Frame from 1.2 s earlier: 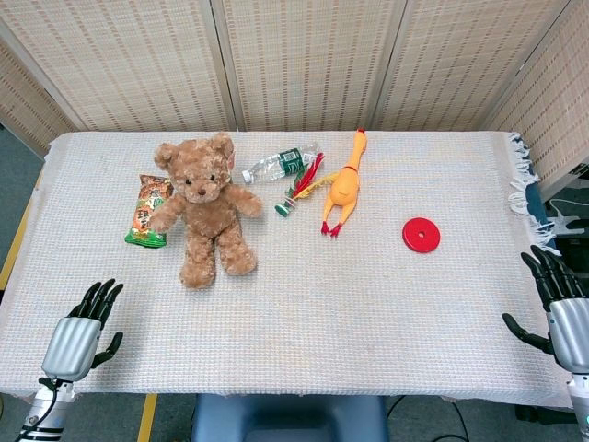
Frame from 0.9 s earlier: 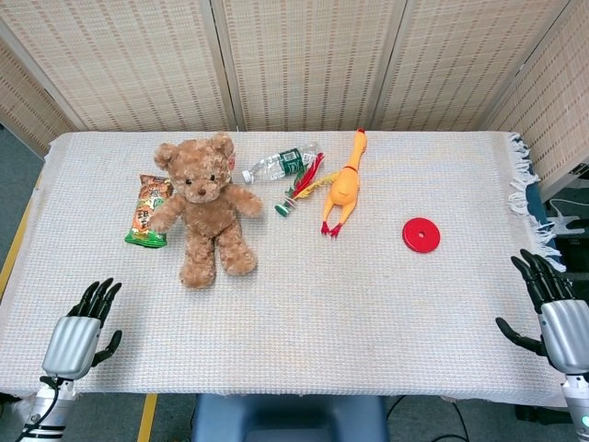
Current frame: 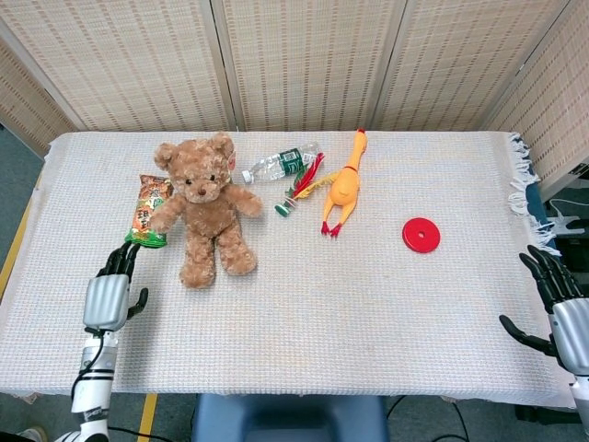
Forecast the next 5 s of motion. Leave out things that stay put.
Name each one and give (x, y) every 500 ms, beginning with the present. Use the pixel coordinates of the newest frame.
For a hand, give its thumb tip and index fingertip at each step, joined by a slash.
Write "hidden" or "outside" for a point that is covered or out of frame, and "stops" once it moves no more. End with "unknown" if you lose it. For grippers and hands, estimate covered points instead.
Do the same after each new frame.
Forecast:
left robot hand: (144, 289)/(139, 245) (163, 253)/(145, 214) (181, 239)/(161, 202) (181, 235)/(164, 207) (177, 234)/(164, 210) (180, 236)/(171, 216) (183, 233)/(175, 214) (182, 233)/(174, 214) (182, 237)/(174, 218) (182, 238)/(175, 218) (173, 264)/(170, 227)
right robot hand: (502, 318)/(521, 255) (497, 323)/(512, 259) (496, 322)/(511, 259) (497, 321)/(511, 257) (496, 321)/(510, 257) (495, 321)/(509, 258) (494, 320)/(508, 257) (494, 320)/(507, 257) (494, 320)/(507, 256) (493, 320)/(506, 257) (491, 320)/(503, 258)

